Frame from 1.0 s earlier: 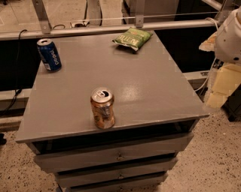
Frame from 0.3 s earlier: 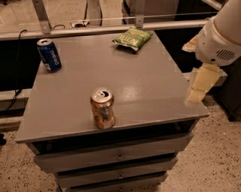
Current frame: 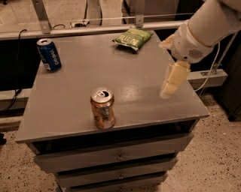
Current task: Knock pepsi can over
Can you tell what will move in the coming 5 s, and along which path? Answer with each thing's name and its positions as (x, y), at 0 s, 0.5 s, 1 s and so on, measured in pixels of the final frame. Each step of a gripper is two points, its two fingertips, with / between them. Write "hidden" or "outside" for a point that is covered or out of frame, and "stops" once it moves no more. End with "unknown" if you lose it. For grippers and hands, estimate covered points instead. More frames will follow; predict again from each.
blue pepsi can: (49, 55) (49, 55) (49, 55) (49, 55) (49, 55) (49, 55) (49, 55) (49, 54) (49, 52) (66, 46) (90, 40)
robot gripper: (164, 96)/(159, 46) (128, 85)/(128, 39) (98, 77)/(104, 33) (94, 77)/(101, 34) (80, 75)/(91, 35) (61, 72)/(76, 38) (49, 68)/(65, 41) (42, 63)/(56, 43) (40, 56)/(49, 45) (58, 51)/(65, 39) (82, 47)/(87, 35)

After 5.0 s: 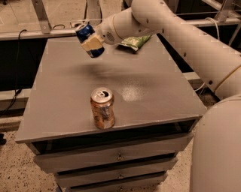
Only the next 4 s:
blue pepsi can: (90, 40) (97, 46) (95, 51) (90, 56) (84, 60) (80, 63) stops
robot gripper: (82, 47)/(87, 35) (90, 53)/(93, 40) (92, 59)/(94, 43) (91, 66)/(92, 47) (91, 73)/(90, 50) (92, 74)/(94, 44) (94, 73)/(97, 43) (104, 67)/(112, 31) (120, 61)/(132, 19)

